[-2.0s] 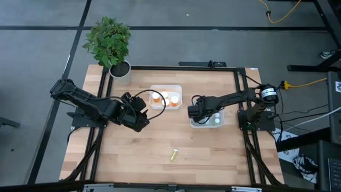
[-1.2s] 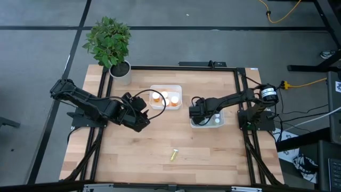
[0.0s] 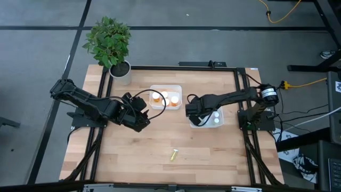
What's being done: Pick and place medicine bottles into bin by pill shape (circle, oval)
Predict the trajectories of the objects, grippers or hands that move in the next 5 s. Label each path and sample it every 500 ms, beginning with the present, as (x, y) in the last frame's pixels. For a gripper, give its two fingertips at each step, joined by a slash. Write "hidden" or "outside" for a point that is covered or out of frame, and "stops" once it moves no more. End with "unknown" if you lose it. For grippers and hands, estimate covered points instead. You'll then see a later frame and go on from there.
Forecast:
green bottle with white cap: hidden hidden (210, 113) (203, 113) (201, 112) (200, 111) stops
robot's left gripper: (143, 102)/(149, 110) (144, 102)/(150, 110) (179, 107)/(182, 116) (196, 105)/(198, 114) (196, 106)/(198, 115) (200, 103)/(201, 113) (197, 103)/(199, 113) (198, 104)/(199, 114) (199, 104)/(201, 114) (201, 106)/(202, 115) (201, 108)/(202, 115)
robot's right gripper: (202, 113)/(204, 110) (210, 108)/(212, 105) (209, 117)/(210, 114) (202, 115)/(203, 112) (198, 115)/(199, 112) (198, 113)/(199, 109) stops

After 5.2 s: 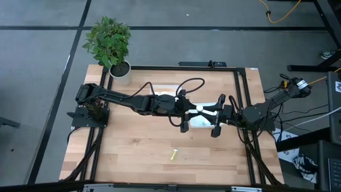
green bottle with white cap: (199, 109) (199, 109) (199, 110) (195, 114) (190, 119) (188, 123) (188, 124) (188, 124) (189, 124) (189, 123) (193, 118)
robot's left gripper: (201, 109)/(202, 114) (201, 110)/(201, 113) (201, 111)/(201, 114) (198, 113)/(198, 116) (191, 119)/(191, 121) (188, 124)/(189, 127) (189, 125)/(189, 128) (189, 125)/(189, 128) (189, 125)/(189, 128) (189, 123)/(190, 127) (184, 114)/(185, 121)
robot's right gripper: (199, 112)/(200, 108) (199, 112)/(200, 108) (199, 113)/(200, 107) (207, 114)/(208, 104) (198, 126)/(198, 117) (194, 125)/(195, 116) (190, 127)/(191, 117) (190, 127)/(191, 120) (190, 126)/(190, 121) (190, 126)/(190, 121) (192, 122)/(193, 117)

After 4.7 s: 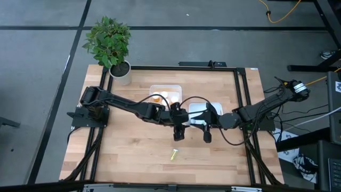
green bottle with white cap: (189, 122) (196, 115) stops
robot's left gripper: (189, 120)/(190, 126) (180, 111)/(182, 118) (180, 109)/(182, 117) (180, 109)/(182, 117) (180, 110)/(182, 117) (180, 110)/(182, 117) (180, 110)/(182, 117) (180, 110)/(182, 117) (180, 110)/(182, 117) (179, 110)/(182, 117) (169, 131)/(173, 137)
robot's right gripper: (190, 124)/(191, 120) (197, 114)/(199, 110) (199, 110)/(201, 107) (197, 110)/(200, 107) (197, 111)/(200, 109) (197, 113)/(200, 110) (196, 112)/(199, 109) (196, 112)/(199, 109) (193, 113)/(200, 108) (197, 109)/(204, 103) (221, 124)/(225, 115)

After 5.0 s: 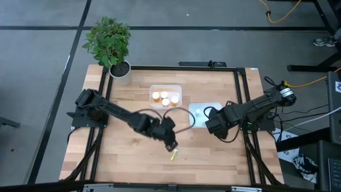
yellow bottle with white cap: (174, 155) (174, 155) (174, 155) (174, 155) (174, 155) hidden hidden (190, 125) (191, 124) (189, 128) (186, 129)
robot's left gripper: (169, 131)/(173, 137) (170, 146)/(174, 151) (171, 155)/(174, 161) (171, 154)/(175, 159) (170, 152)/(174, 158) (170, 151)/(172, 155) (184, 138)/(185, 141) (190, 123)/(191, 126) (193, 121)/(194, 124) (192, 126)/(193, 129) (185, 128)/(186, 132)
robot's right gripper: (221, 124)/(225, 115) (232, 141)/(236, 132) (237, 148)/(242, 139) (235, 147)/(239, 138) (231, 144)/(236, 136) (228, 143)/(233, 135) (218, 138)/(223, 129) (209, 136)/(214, 126) (204, 133)/(210, 124) (201, 141)/(206, 131) (185, 154)/(189, 144)

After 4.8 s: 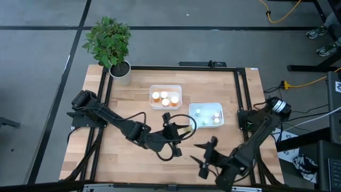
yellow bottle with white cap: (188, 129) (183, 129) (179, 127) (183, 125) (191, 127) (191, 130) (189, 131) (190, 132) (195, 125) (203, 116) (206, 113)
robot's left gripper: (189, 127)/(190, 130) (180, 129)/(181, 133) (177, 126)/(179, 130) (181, 122)/(182, 125) (192, 125)/(193, 129) (191, 128)/(192, 131) (188, 130)/(189, 134) (189, 131)/(190, 134) (188, 129)/(190, 136) (182, 127)/(185, 136) (180, 122)/(184, 130)
robot's right gripper: (191, 155)/(195, 145) (179, 152)/(180, 141) (207, 128)/(211, 118) (216, 137)/(212, 125) (193, 135)/(192, 123) (192, 134)/(192, 122) (192, 135)/(192, 123) (193, 134)/(192, 127) (192, 134)/(192, 128) (198, 121)/(200, 117) (204, 112)/(207, 109)

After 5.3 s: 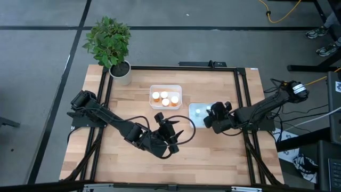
robot's left gripper: (179, 122)/(183, 130) (179, 120)/(184, 128) (180, 121)/(184, 129) (180, 121)/(184, 129) (180, 121)/(184, 129) (180, 121)/(184, 129) (180, 122)/(183, 130) (163, 113)/(166, 121) (149, 104)/(150, 111) (137, 99)/(138, 105) (136, 100)/(137, 106)
robot's right gripper: (207, 110)/(210, 108) (206, 112)/(209, 110) (205, 114)/(208, 111) (205, 113)/(209, 110) (205, 114)/(209, 110) (206, 112)/(210, 108) (199, 118)/(203, 113) (209, 120)/(211, 113) (218, 134)/(214, 127) (214, 128)/(211, 121) (215, 120)/(214, 113)

